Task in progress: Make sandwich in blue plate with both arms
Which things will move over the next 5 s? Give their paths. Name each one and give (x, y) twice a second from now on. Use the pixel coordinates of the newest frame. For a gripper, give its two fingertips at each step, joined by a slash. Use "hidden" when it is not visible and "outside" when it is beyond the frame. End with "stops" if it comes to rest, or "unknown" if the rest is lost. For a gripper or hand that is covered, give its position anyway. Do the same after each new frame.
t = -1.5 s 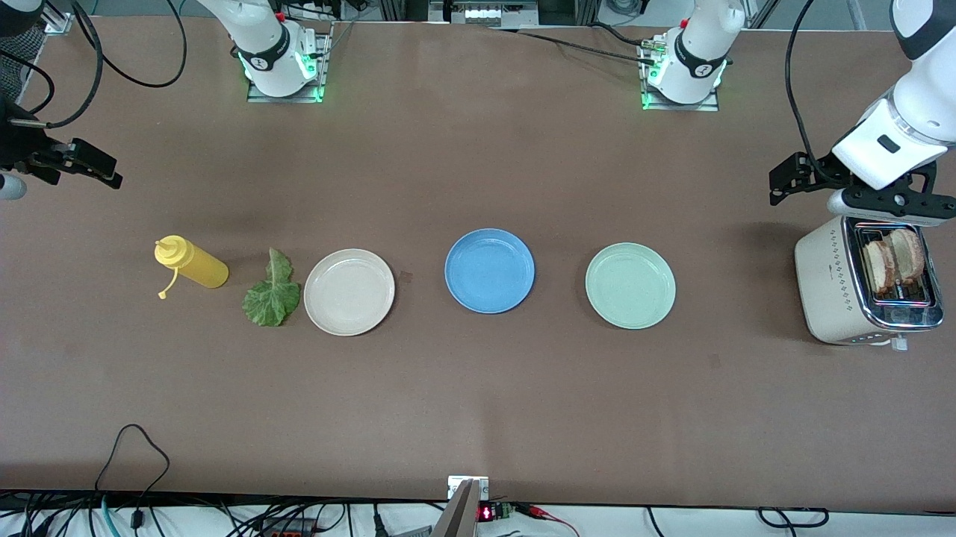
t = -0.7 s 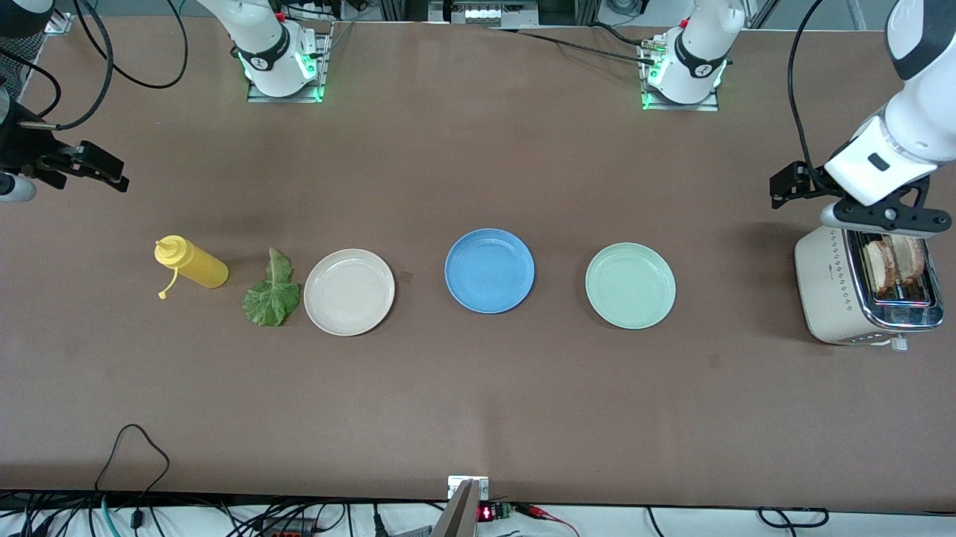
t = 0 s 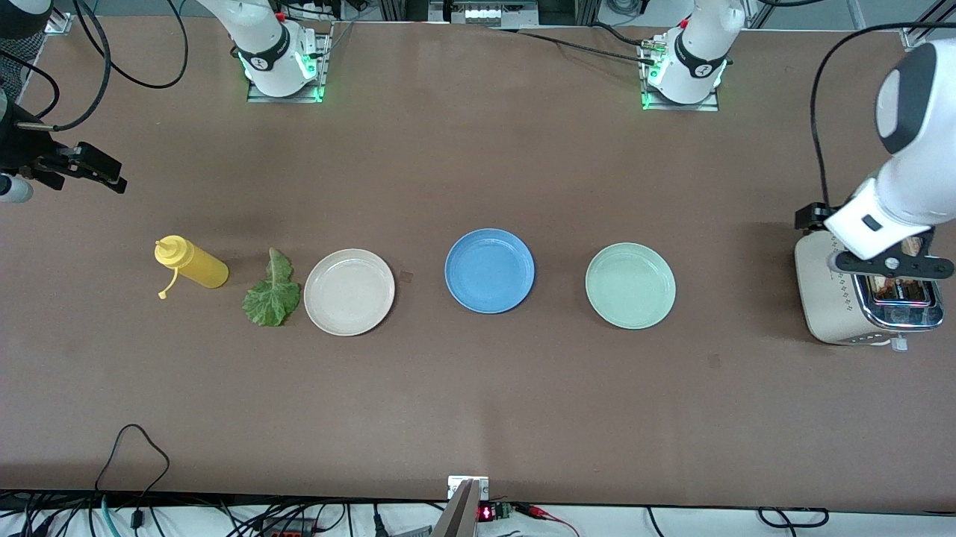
bread slice: (878, 267) (878, 267) (878, 267) (878, 267) (862, 262) (785, 258) (652, 262) (552, 263) (506, 259) (482, 256) (481, 260)
robot's left gripper: (806, 229)/(869, 233) (861, 248)/(920, 254) (858, 258)/(896, 263) (876, 261)/(880, 262) (890, 243)/(894, 243) (813, 224)/(817, 225) (671, 232)/(674, 234) (545, 269)/(547, 270) (505, 258)/(506, 259) (494, 247)/(495, 248) (494, 250)/(502, 256)
robot's right gripper: (63, 185)/(120, 188) (64, 188)/(122, 191) (65, 189)/(122, 192) (68, 194)/(125, 197) (67, 197)/(124, 200) (59, 199)/(117, 202) (57, 199)/(115, 203) (58, 200)/(116, 204) (62, 202)/(119, 206) stops

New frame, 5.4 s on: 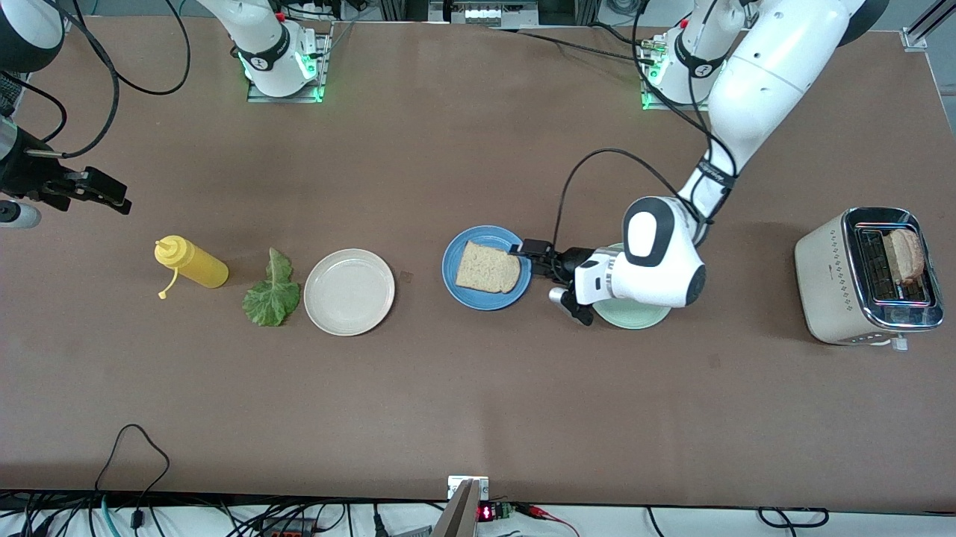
green lettuce leaf: (272, 294) (272, 294) (272, 294) (272, 294) (272, 294) (272, 294) (272, 294) (272, 294) (272, 294) (269, 299) (252, 305)
robot's left gripper: (514, 250)/(533, 268) (591, 244)/(618, 273) (693, 251)/(729, 281) (781, 228)/(838, 256) (789, 226)/(853, 240) (787, 228)/(850, 238) (793, 201)/(856, 207) stops
robot's right gripper: (69, 206)/(125, 209) (70, 207)/(126, 210) (71, 208)/(128, 211) (111, 224)/(165, 224) (183, 268)/(231, 265) (218, 283)/(260, 280) (253, 277)/(292, 273) (253, 273)/(292, 270) (261, 278)/(288, 276) (273, 279)/(276, 278) (255, 278)/(257, 278)

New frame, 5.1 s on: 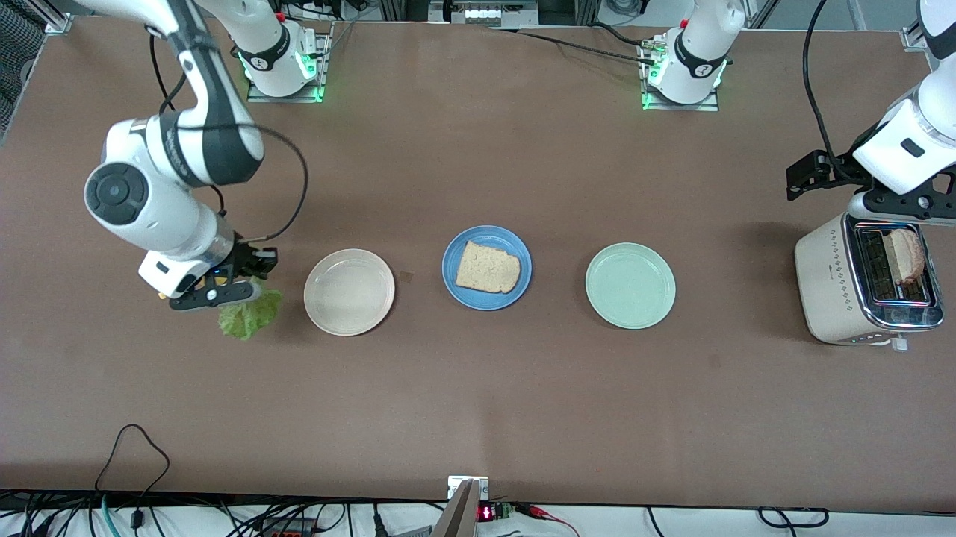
green lettuce leaf: (249, 306) (384, 293) (475, 282) (502, 272) (498, 272) (494, 273) (492, 271) stops
robot's left gripper: (791, 195)/(852, 200) (793, 195)/(856, 200) (790, 194)/(852, 200) (783, 193)/(847, 200) (784, 193)/(847, 199) (786, 190)/(850, 196) (788, 190)/(851, 196) (783, 198)/(846, 205) (787, 201)/(850, 207) (809, 208)/(870, 210) (825, 220)/(884, 219)
robot's right gripper: (259, 276)/(262, 276) (380, 262)/(382, 260) (451, 270)/(451, 268) (478, 262)/(478, 260) (471, 267)/(471, 266) (468, 268)/(468, 266) (472, 265)/(472, 260) (469, 279)/(470, 256) (424, 296)/(435, 254) (331, 298)/(364, 257) (209, 321)/(258, 290)

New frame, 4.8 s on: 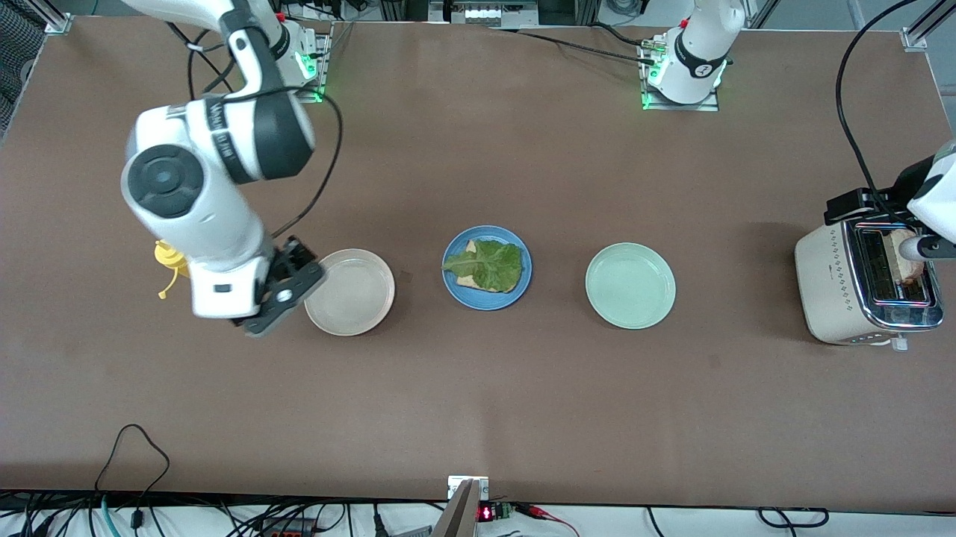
robot's left gripper: (828, 219)/(887, 218) (821, 220)/(880, 220) (782, 216)/(843, 222) (785, 211)/(848, 216) (785, 210)/(848, 216) (785, 210)/(848, 215) (785, 210)/(848, 215) (785, 210)/(848, 215) (775, 209)/(838, 213) stops
robot's right gripper: (257, 315)/(300, 279) (156, 316)/(208, 290) (108, 279)/(153, 251) (106, 264)/(133, 224) (129, 258)/(148, 217) (132, 254)/(152, 214) (152, 262)/(171, 224) (166, 269)/(184, 231) (176, 279)/(196, 242) (186, 283)/(206, 247) (198, 282)/(214, 252)

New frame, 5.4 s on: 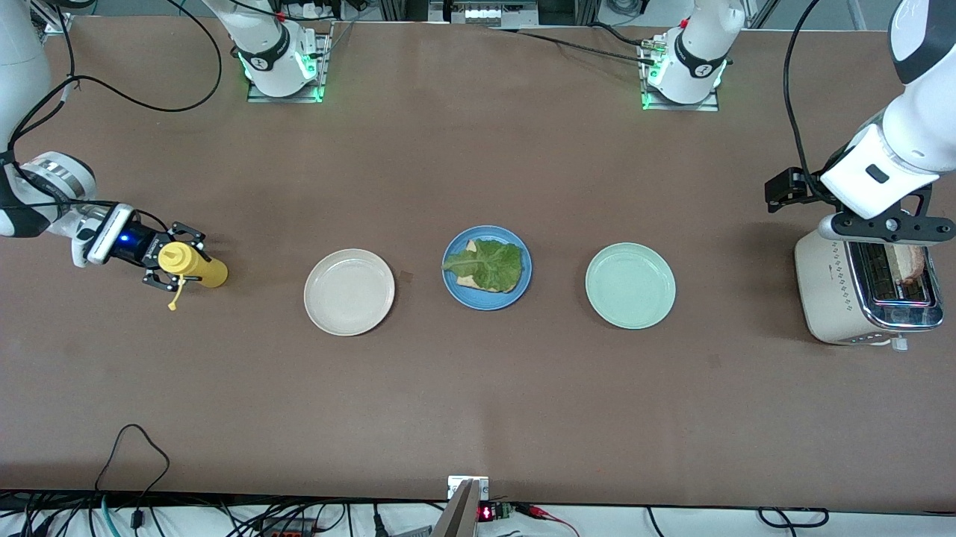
yellow mustard bottle: (193, 265) (186, 273) (255, 283) (334, 278) (367, 275) (395, 273) (404, 273) (396, 276) (389, 278) (336, 298) (264, 308)
robot's left gripper: (771, 207)/(834, 210) (771, 206)/(834, 210) (772, 206)/(834, 209) (772, 206)/(834, 209) (772, 206)/(834, 209) (772, 206)/(835, 209) (773, 206)/(835, 209) (773, 206)/(835, 209) (773, 206)/(835, 209) (774, 206)/(836, 209) (821, 218)/(881, 213)
robot's right gripper: (204, 281)/(214, 262) (199, 291)/(207, 272) (265, 302)/(271, 284) (342, 296)/(347, 278) (394, 285)/(397, 269) (410, 291)/(411, 276) (410, 285)/(409, 270) (418, 284)/(416, 270) (403, 293)/(405, 277) (334, 311)/(343, 294) (271, 321)/(278, 303)

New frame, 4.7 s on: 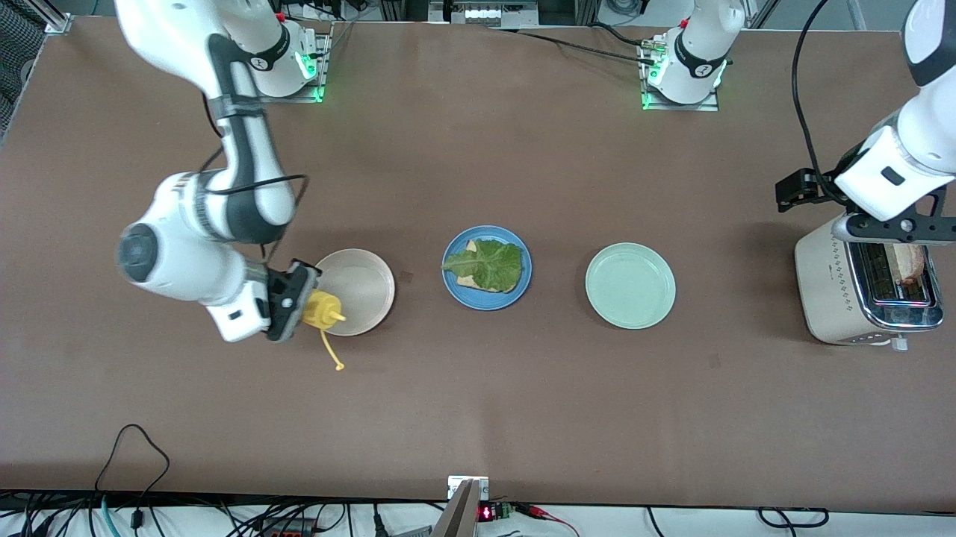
bread slice: (902, 257) (902, 257) (902, 257) (902, 257) (904, 258) (908, 248) (766, 249) (613, 243) (502, 268) (483, 260) (486, 264)
yellow mustard bottle: (309, 307) (240, 305) (213, 279) stops
robot's left gripper: (782, 206)/(844, 208) (854, 230)/(913, 222) (889, 267)/(946, 269) (885, 260)/(929, 264) (906, 255)/(913, 257) (933, 238)/(941, 239) (797, 237)/(803, 241) (628, 239)/(631, 243) (517, 268)/(519, 270) (500, 258)/(501, 259) (523, 265)/(535, 280)
robot's right gripper: (309, 316)/(317, 299) (246, 322)/(253, 304) (232, 292)/(237, 274) (224, 290)/(230, 273) (228, 294)/(234, 277) (226, 296)/(233, 280) (220, 298)/(230, 277) (186, 297)/(201, 257) (135, 287)/(153, 248) (83, 280)/(110, 239) (96, 266)/(138, 243)

